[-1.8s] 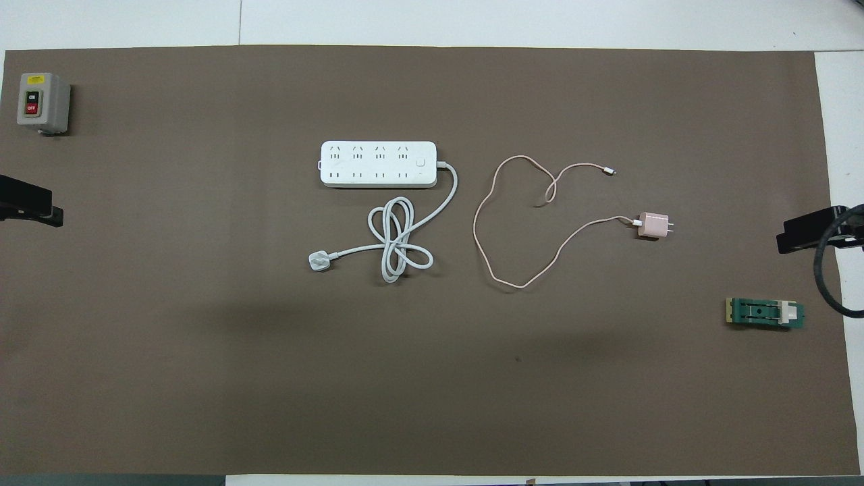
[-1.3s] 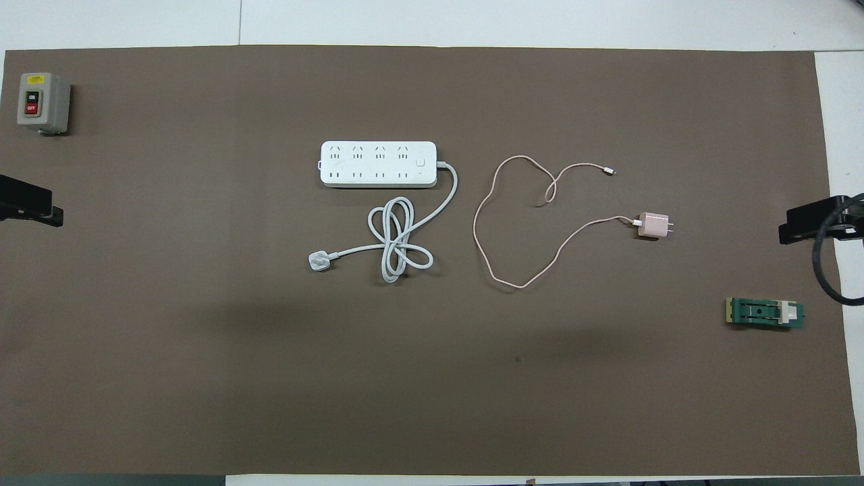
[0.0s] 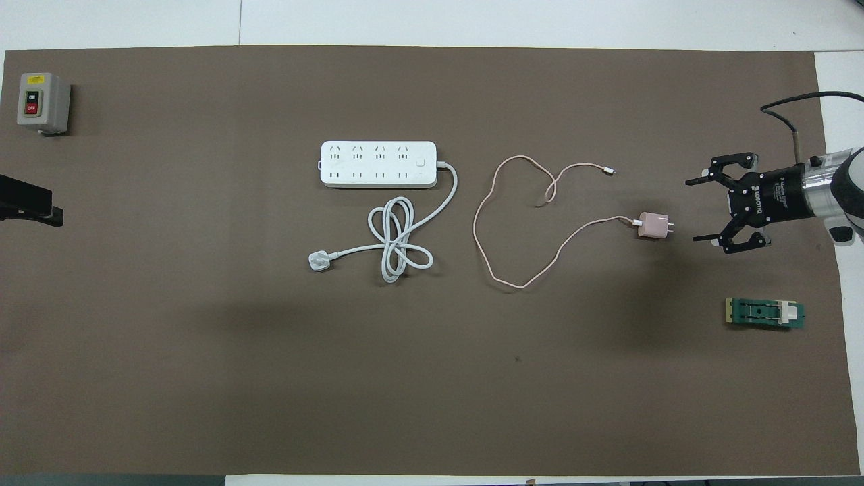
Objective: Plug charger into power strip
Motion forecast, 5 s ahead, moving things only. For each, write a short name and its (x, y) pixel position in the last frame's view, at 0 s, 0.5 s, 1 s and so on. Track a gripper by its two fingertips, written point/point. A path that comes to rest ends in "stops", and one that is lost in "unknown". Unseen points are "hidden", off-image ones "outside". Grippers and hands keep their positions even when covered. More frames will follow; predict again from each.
pink charger with cable: (653, 225) (653, 225) (653, 225) (653, 225) (649, 227) (644, 228) (603, 188) (539, 170) (460, 180) (377, 197) (354, 209)
robot's left gripper: (54, 218)/outside (54, 218)/outside (54, 218)/outside (54, 218)/outside (53, 218)/outside (76, 209)/(11, 221) (91, 199)/(55, 219) (133, 181)/(130, 207) (197, 163)/(217, 198) (264, 186)/(283, 210) (296, 205)/(309, 218)
robot's right gripper: (696, 235)/(689, 184) (682, 247)/(674, 199) (673, 252)/(666, 206) (663, 252)/(658, 206) (654, 244)/(651, 220) (646, 240)/(642, 217) (609, 199)/(606, 173) (515, 184)/(513, 154) (428, 192)/(428, 162) (376, 214)/(376, 184) (356, 227)/(356, 197)

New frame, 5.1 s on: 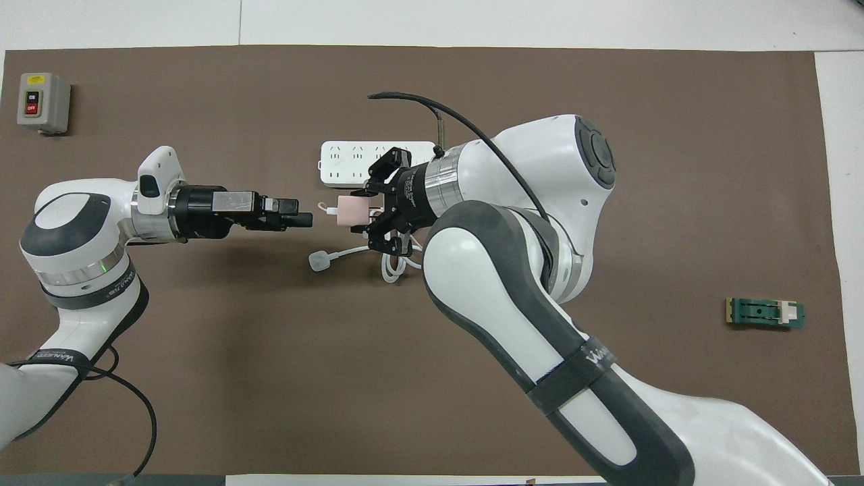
pink charger with cable: (352, 211) (346, 201) (346, 201) (346, 201) (344, 202) (343, 203) (340, 204) (317, 202) (282, 194) (259, 179) (279, 164)
robot's left gripper: (299, 206)/(312, 218) (321, 215)/(333, 225) (323, 197)/(337, 210) (340, 199)/(351, 211) (342, 197)/(354, 213) (342, 192)/(352, 209) (350, 199)/(353, 206) (341, 207)/(342, 212) (289, 194)/(284, 193) (259, 183)/(248, 177) (275, 179)/(265, 165)
robot's right gripper: (355, 227)/(355, 196) (350, 218)/(351, 188) (350, 218)/(351, 187) (350, 218)/(351, 187) (348, 219)/(349, 189) (348, 219)/(349, 189) (346, 221)/(347, 191) (351, 230)/(355, 170) (419, 184)/(426, 123) (550, 173)/(542, 107) (657, 186)/(618, 131)

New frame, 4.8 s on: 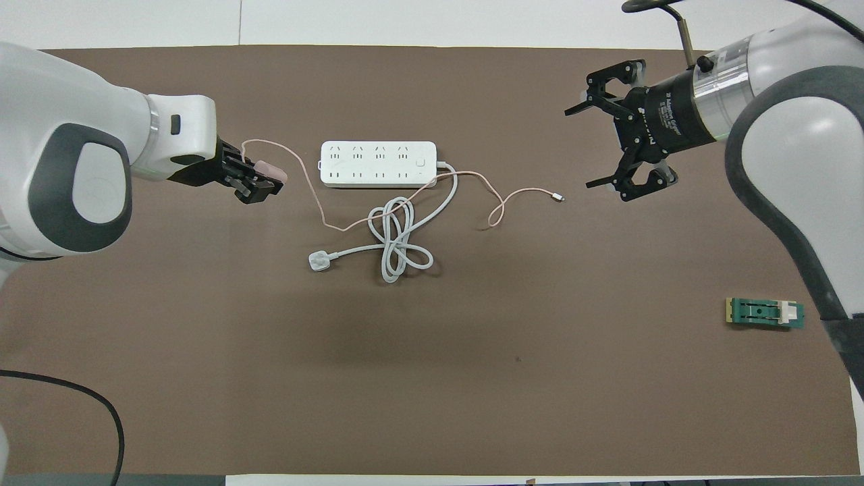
pink charger with cable: (270, 175) (283, 158) hidden hidden hidden hidden hidden hidden hidden hidden hidden
robot's left gripper: (277, 186)/(266, 174) (293, 159)/(285, 142) (311, 176)/(307, 159) (320, 175)/(318, 159) (325, 170)/(323, 155) (326, 169)/(324, 153) stops
robot's right gripper: (613, 183)/(587, 120) (724, 183)/(667, 148) (842, 203)/(763, 201) outside/(801, 254) outside/(785, 231) (859, 226)/(779, 230) (853, 225)/(773, 229) stops

